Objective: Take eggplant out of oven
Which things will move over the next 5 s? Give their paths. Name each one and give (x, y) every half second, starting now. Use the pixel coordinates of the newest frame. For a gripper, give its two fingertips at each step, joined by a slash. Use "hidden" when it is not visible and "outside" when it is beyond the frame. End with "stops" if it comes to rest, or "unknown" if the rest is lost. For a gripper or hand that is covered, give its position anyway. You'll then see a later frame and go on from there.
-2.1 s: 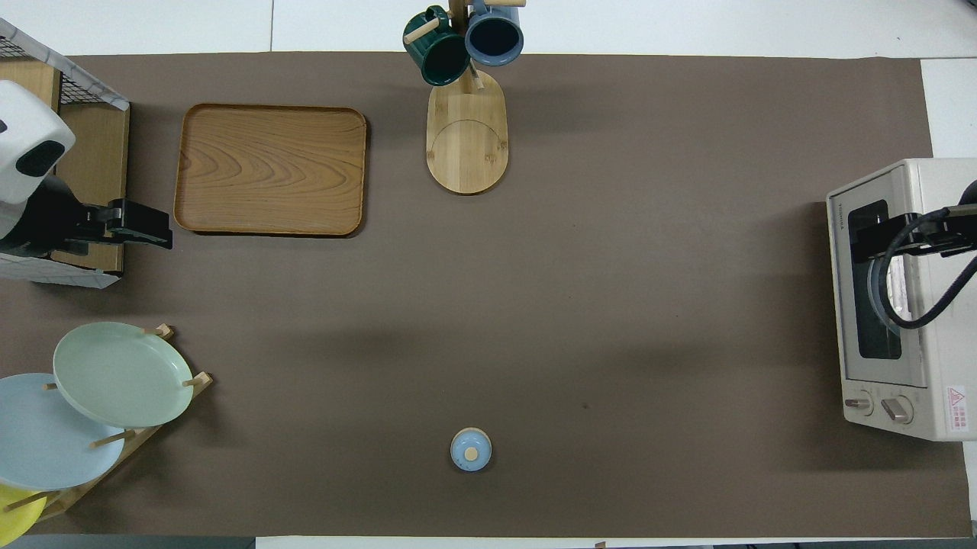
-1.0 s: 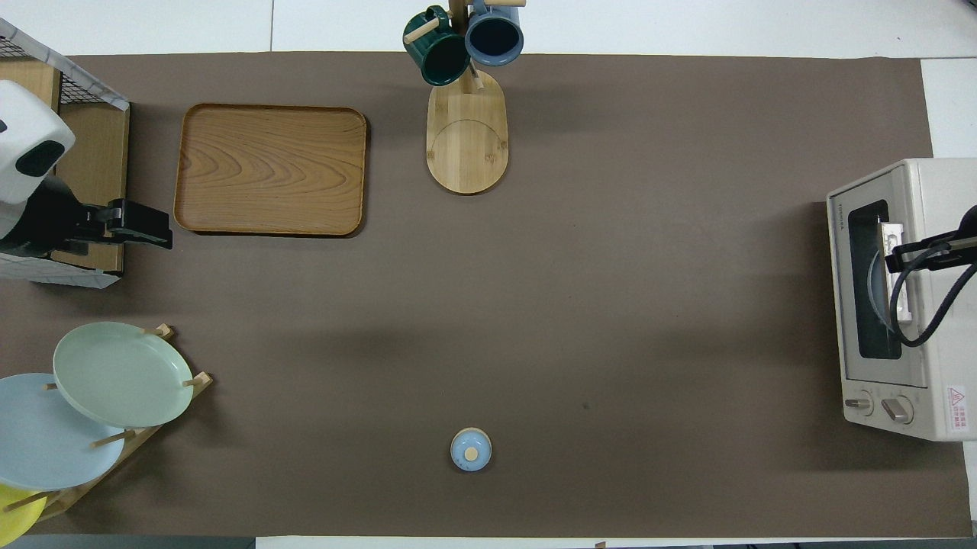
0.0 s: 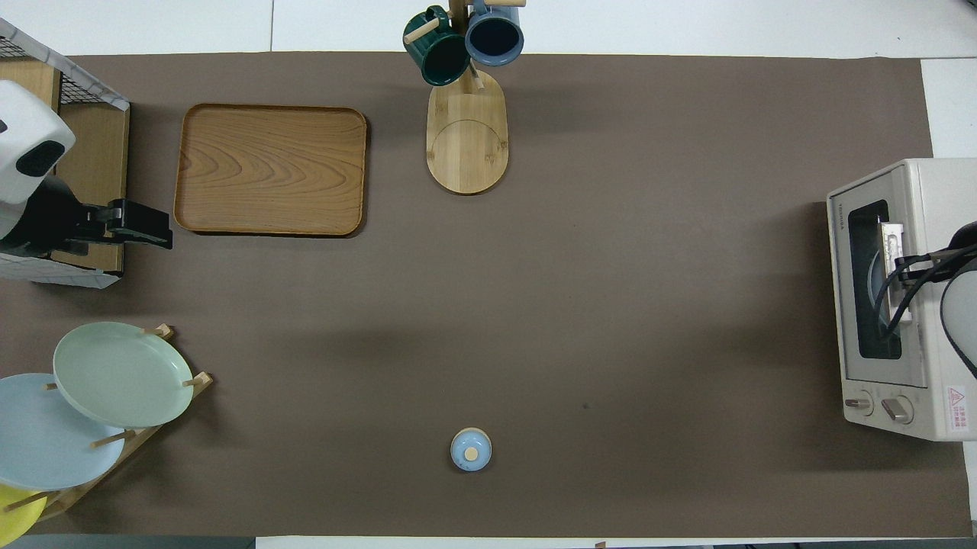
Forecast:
toaster oven door: (875, 279) (873, 279) (837, 280) (811, 283) (795, 285) stops
robot's left gripper: (162, 237)/(82, 244) (162, 237)/(82, 244) (162, 237)/(82, 244) (162, 237)/(82, 244) (162, 237)/(82, 244) (159, 237)/(79, 244) (158, 237)/(78, 244) (146, 235)/(66, 245) (145, 235)/(64, 244) (140, 228)/(60, 238) (133, 217)/(54, 228)
robot's right gripper: (907, 277)/(906, 277) (898, 278)/(898, 278) (828, 277)/(827, 277) (752, 273)/(752, 273) (732, 276)/(732, 276) (730, 276)/(730, 276) (729, 271)/(728, 272) (780, 260)/(751, 265) (821, 275)/(795, 280) (809, 280)/(784, 285) (812, 286)/(789, 292)

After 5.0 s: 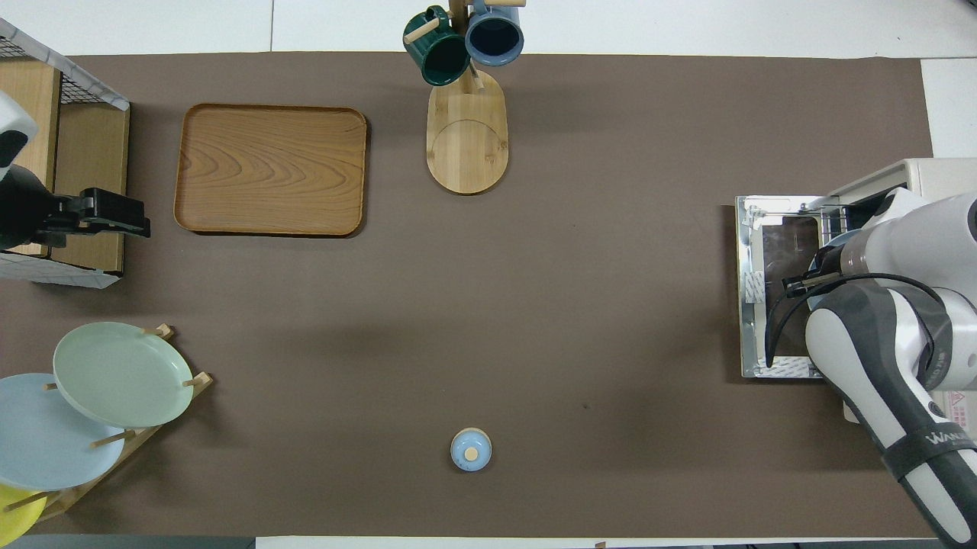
light blue plate: (867, 285) (861, 278) (858, 269) hidden (641, 270) (580, 274) (479, 281) stops
dark purple eggplant: hidden (858, 261) (853, 256) hidden (650, 264) (590, 266) (488, 268) stops
robot's left gripper: (133, 217)/(54, 228) (128, 214)/(48, 227) (115, 210)/(35, 227) (110, 205)/(30, 225) (103, 205)/(24, 226) (107, 202)/(28, 222) (113, 198)/(35, 220) (167, 195)/(94, 221) (347, 197)/(292, 239) (465, 240)/(429, 287) (478, 238)/(456, 287)
robot's right gripper: (812, 286)/(789, 292) (803, 288)/(802, 288) (801, 285)/(799, 286) (707, 282)/(705, 282) (568, 299)/(566, 299) (444, 298)/(443, 299) (432, 289)/(414, 295) (555, 233)/(539, 237) (677, 251)/(677, 251) (710, 278)/(710, 278) (718, 285)/(717, 285)

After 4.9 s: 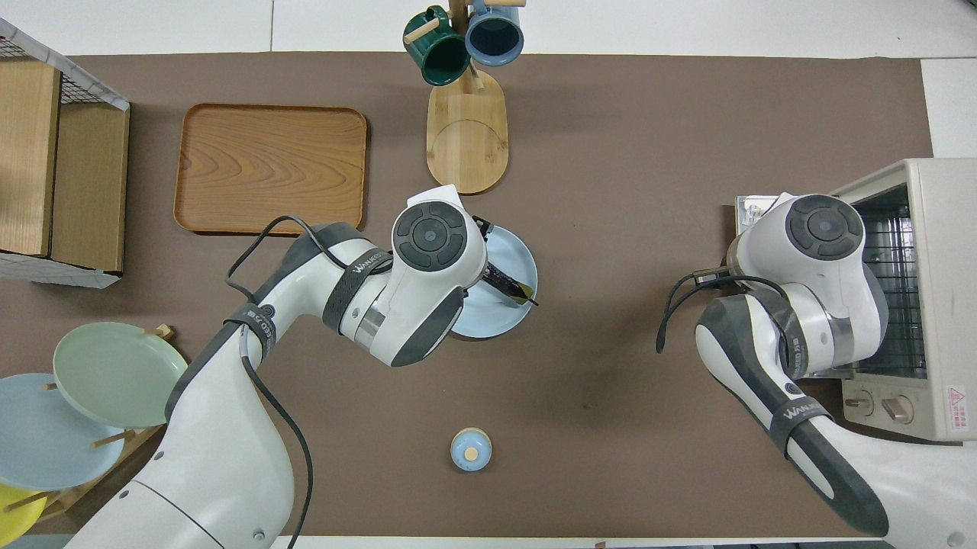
toaster oven door: (791, 287) (791, 287) (795, 285) (854, 279) (875, 279) stops
dark purple eggplant: (484, 265) (484, 265) (484, 265) (487, 266) (474, 249) (407, 214) (328, 193) (281, 185) stops
robot's left gripper: (477, 241)/(453, 290) (478, 234)/(457, 283) (475, 233)/(457, 283) (463, 241)/(452, 272) (457, 227)/(449, 252) (353, 167)/(335, 189) (266, 150)/(242, 162) (278, 149)/(254, 154) (281, 149)/(253, 152) (285, 139)/(231, 147) (199, 148)/(128, 161)
robot's right gripper: (720, 283)/(719, 283) (727, 284)/(727, 285) (761, 279)/(761, 279) (852, 273)/(851, 273) (901, 285)/(901, 285) (931, 264)/(907, 272) (948, 260)/(872, 273) (955, 262)/(879, 273) (934, 269)/(860, 282) (947, 272)/(872, 285) (960, 273)/(883, 285)

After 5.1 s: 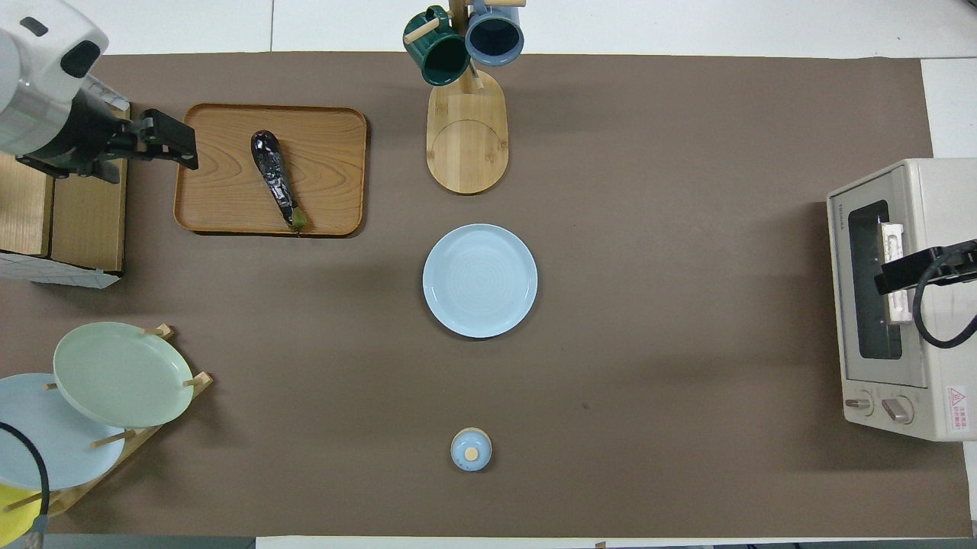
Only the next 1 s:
robot's left gripper: (188, 157)/(115, 171) (171, 248)/(90, 260) (166, 259)/(84, 272)

